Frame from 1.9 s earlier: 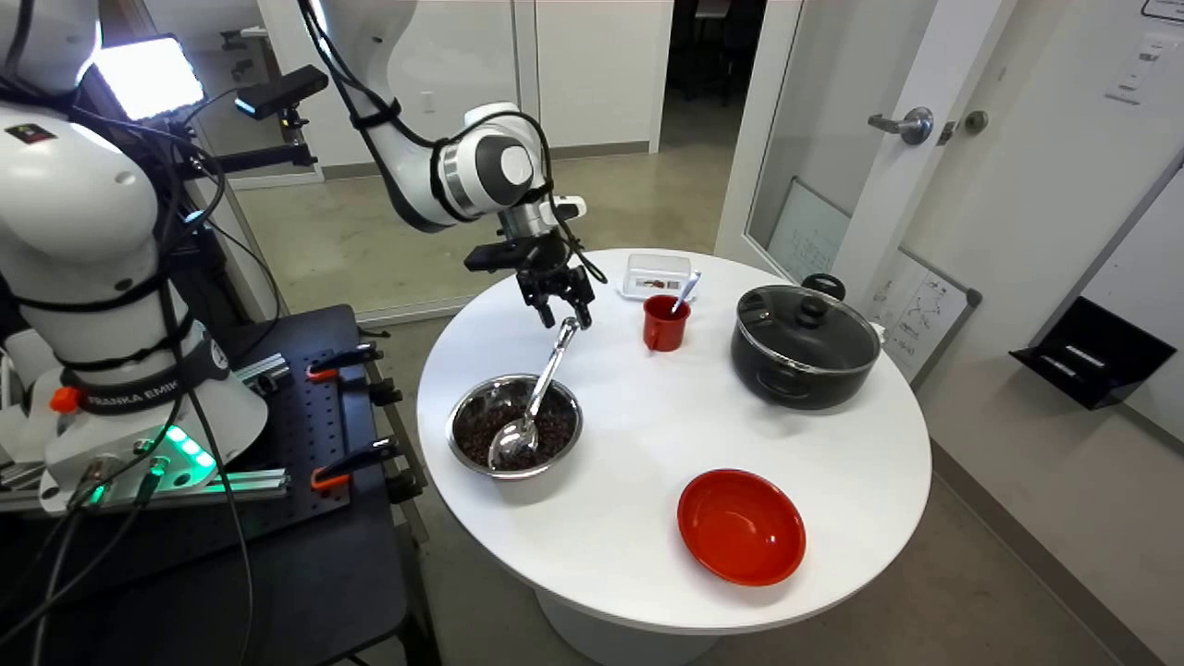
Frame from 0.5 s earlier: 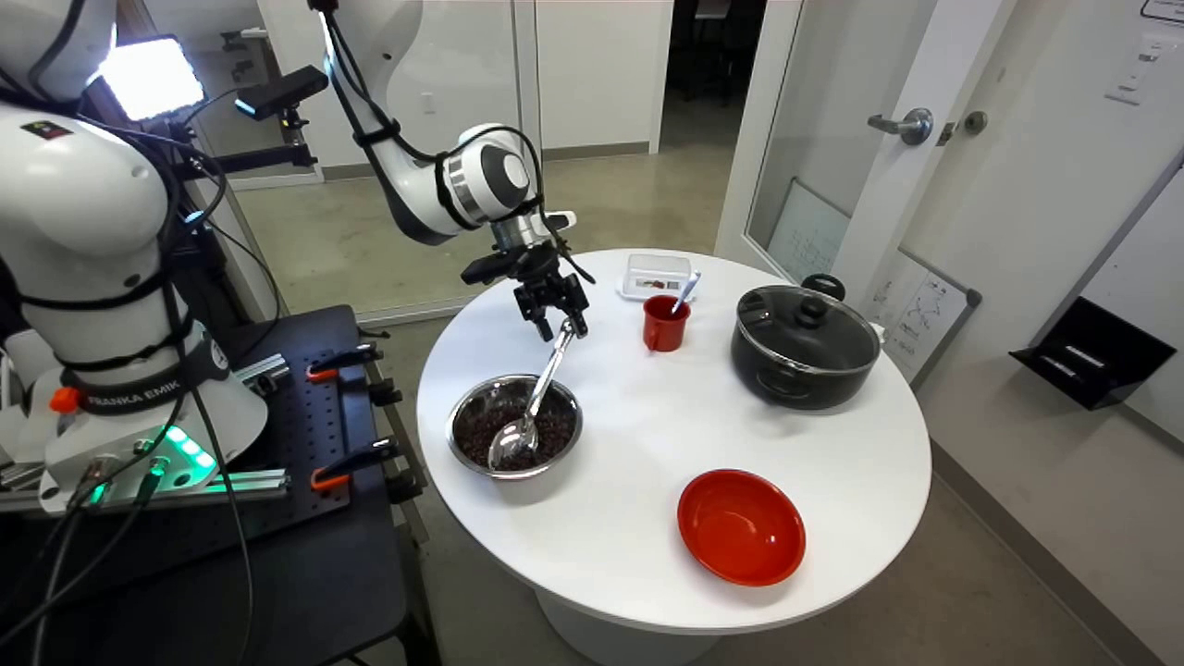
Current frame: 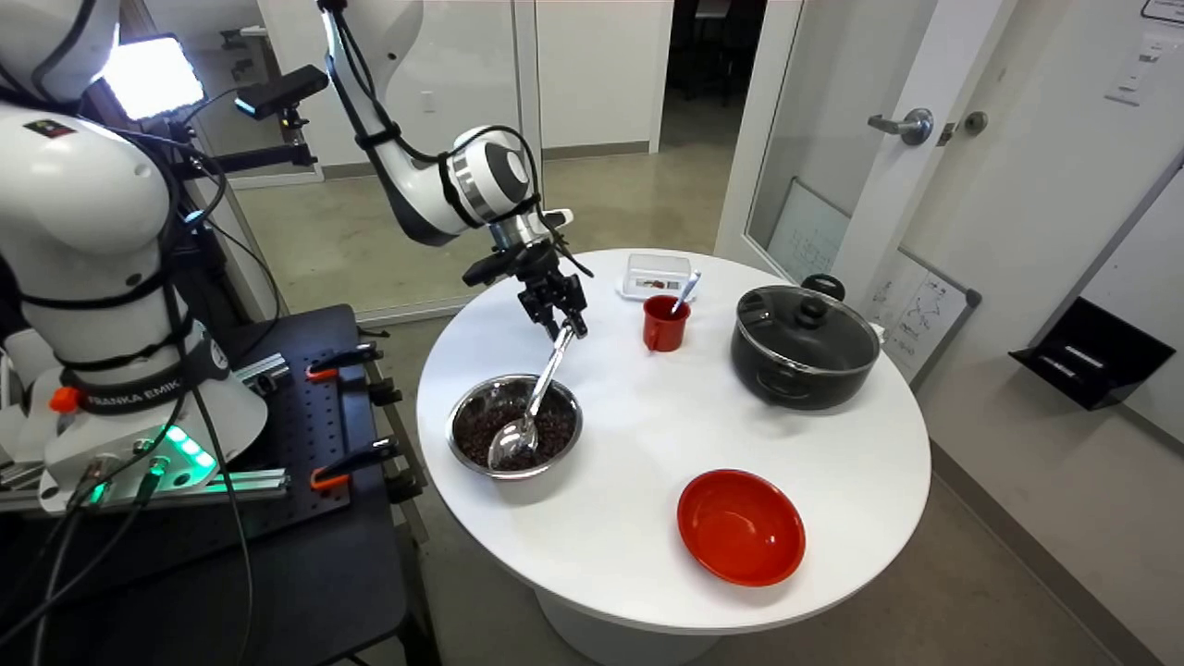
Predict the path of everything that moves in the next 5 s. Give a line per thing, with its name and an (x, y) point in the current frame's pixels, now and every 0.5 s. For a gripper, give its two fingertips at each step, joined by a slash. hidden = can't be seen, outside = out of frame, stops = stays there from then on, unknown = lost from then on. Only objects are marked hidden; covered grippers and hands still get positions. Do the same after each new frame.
metal serving spoon: (529, 411) (526, 410) (533, 407) (539, 394) (545, 381) (539, 366) (531, 349) (542, 344) (542, 351) (542, 358) (529, 359)
steel bowl of dark beans: (514, 427) (514, 427) (516, 429) (517, 428) (518, 426) (519, 417) (522, 402) (524, 392) stops
gripper: (583, 335)/(560, 339) (579, 342)/(573, 344) (578, 344)/(577, 344) (591, 334)/(590, 334) (592, 306)/(591, 306) (574, 287)/(573, 287) (559, 256)/(557, 256) (568, 265)/(567, 265) (563, 284)/(561, 284) (570, 278)/(569, 278) (551, 276)/(549, 276)

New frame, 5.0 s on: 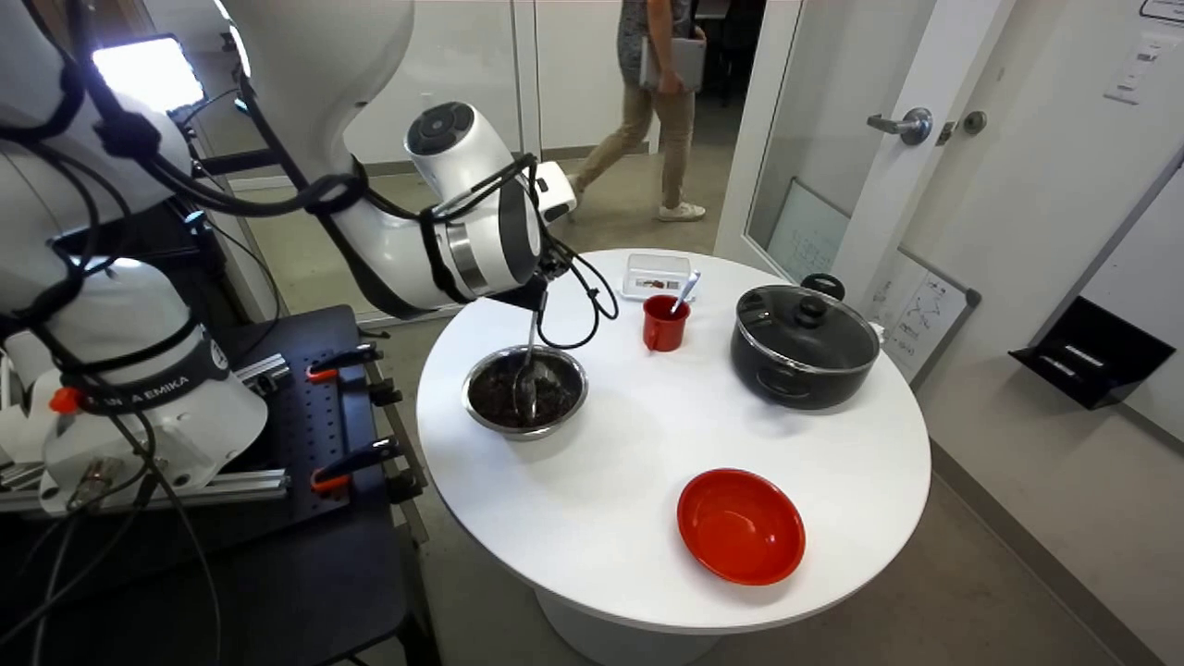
metal serving spoon: (529, 359) (494, 355) (519, 353) (546, 353) (531, 351) (508, 349) (514, 355) (519, 362) (528, 364) (543, 358) (558, 351)
gripper: (551, 276)/(549, 276) (521, 273)/(520, 273) (552, 261)/(550, 260) (589, 263)/(588, 263) (556, 261)/(554, 261) (534, 254)/(532, 253) (565, 259)/(563, 259) (567, 284)/(565, 283) (555, 283)/(553, 283) (578, 272)/(576, 272) (619, 271)/(618, 270)

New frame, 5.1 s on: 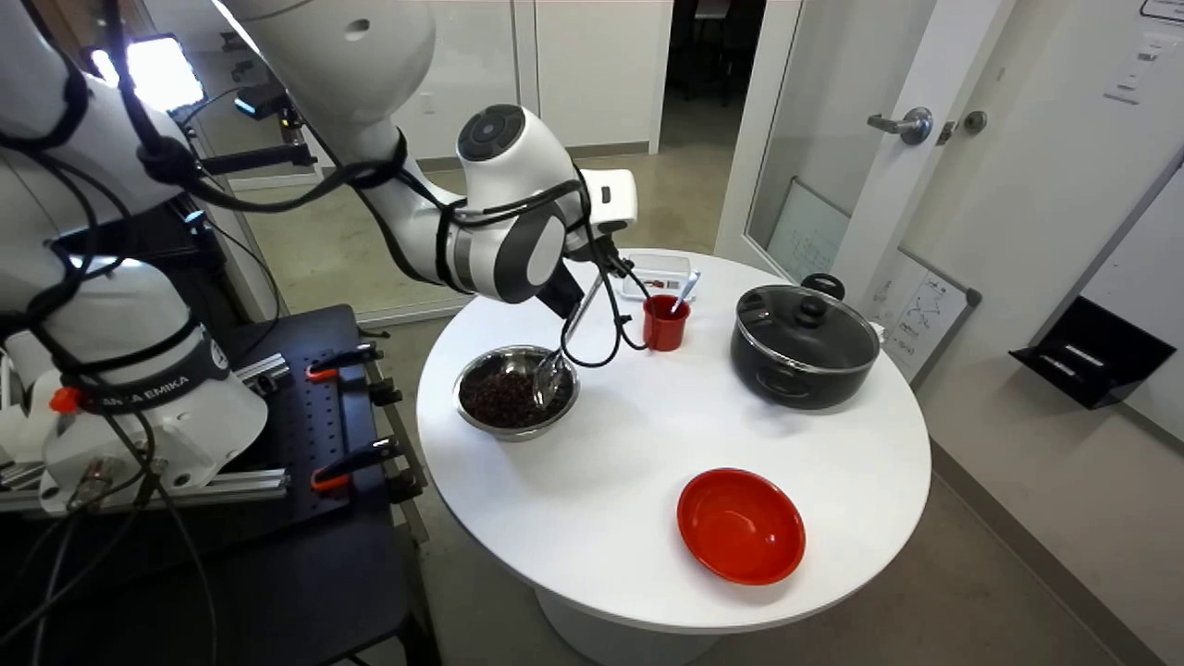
metal serving spoon: (561, 350) (541, 346) (533, 346) (533, 343) (533, 339) (533, 331) (535, 304) (537, 279) (543, 263) (545, 285) (562, 307)
gripper: (618, 271)/(617, 270) (594, 273)/(593, 272) (591, 276)/(590, 275) (605, 283)/(604, 282) (595, 274)/(593, 273) (593, 250)/(591, 250) (587, 218)/(585, 218) (587, 182)/(586, 182) (591, 155)/(590, 155) (590, 177)/(589, 177) (593, 210)/(592, 210)

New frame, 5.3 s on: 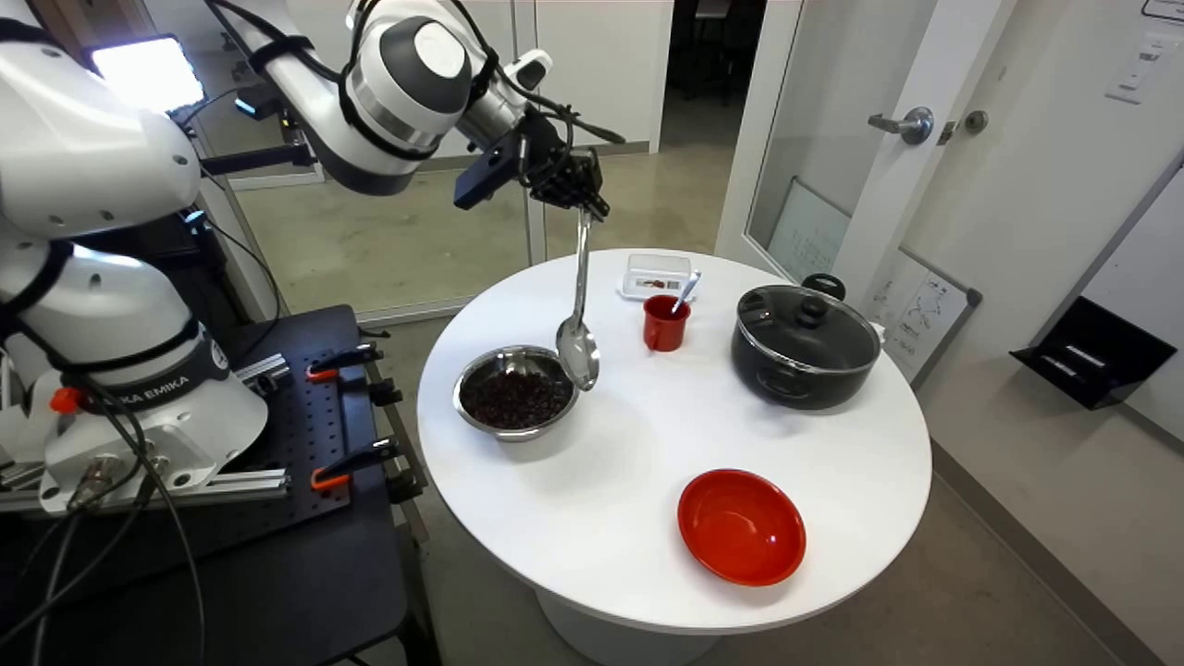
metal serving spoon: (579, 318) (611, 296) (624, 298) (622, 324) (619, 338) (618, 340) (618, 340) (622, 336) (633, 329) (640, 333) (640, 347)
gripper: (605, 216)/(604, 217) (625, 189)/(624, 190) (625, 202)/(623, 203) (625, 219)/(623, 219) (622, 235)/(621, 236) (622, 235)/(620, 236) (621, 233)/(619, 234) (622, 228)/(621, 229) (642, 215)/(640, 215) (641, 228)/(639, 229) (655, 242)/(653, 242)

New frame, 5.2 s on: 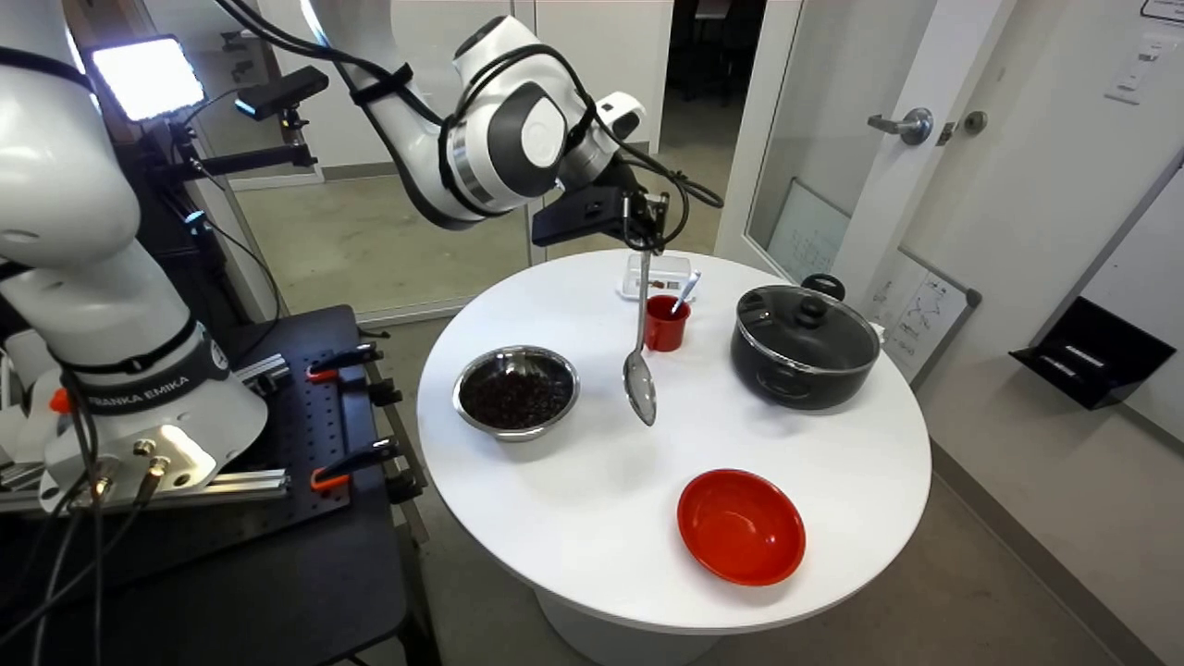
metal serving spoon: (640, 353) (654, 381) (665, 388) (668, 380) (663, 376) (657, 372) (664, 373) (682, 379) (700, 387) (706, 408) (712, 417)
gripper: (660, 249)/(658, 249) (684, 279)/(682, 280) (694, 287)/(692, 287) (706, 275)/(704, 276) (706, 275)/(704, 276) (689, 276)/(688, 276) (704, 265)/(702, 266) (722, 288)/(720, 288) (747, 284)/(746, 284) (760, 312)/(759, 311) (774, 314)/(773, 314)

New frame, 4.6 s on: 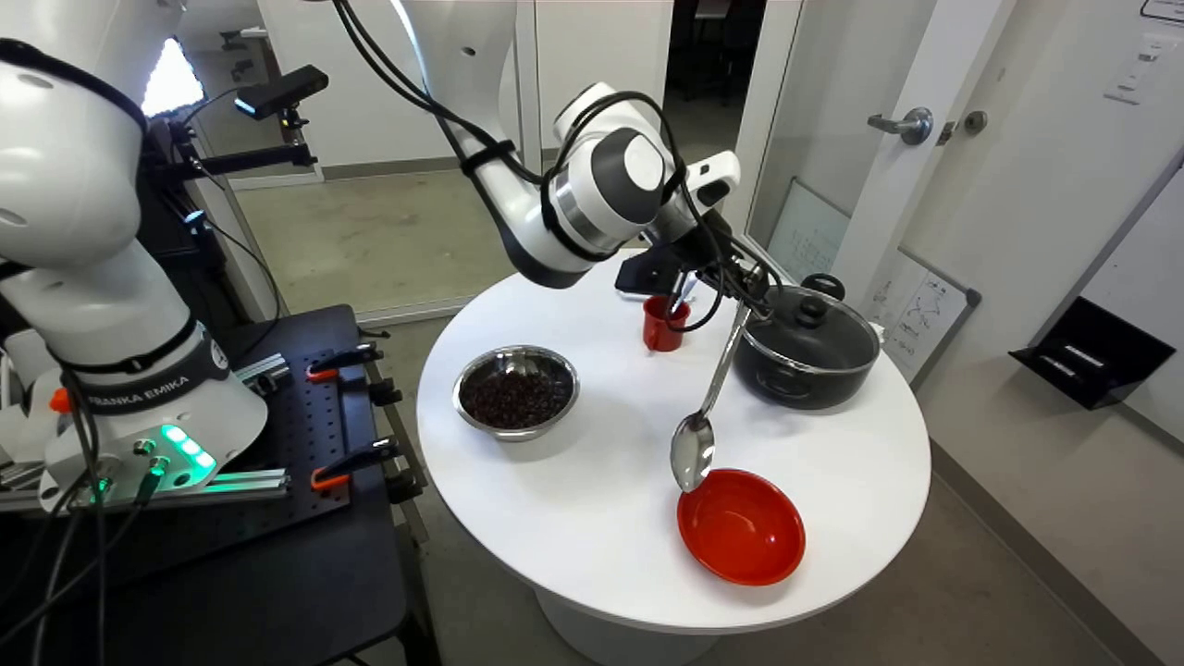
metal serving spoon: (707, 413) (714, 418) (712, 438) (717, 461) (734, 462) (751, 463) (747, 464) (738, 469) (730, 475) (727, 482) (723, 489)
gripper: (763, 313)/(762, 313) (775, 317)/(773, 317) (774, 339)/(772, 339) (784, 359)/(783, 359) (790, 369)/(788, 369) (810, 358)/(809, 357) (806, 360)/(805, 360) (795, 366)/(793, 366) (790, 373)/(788, 372) (785, 382)/(784, 381) (780, 390)/(779, 390)

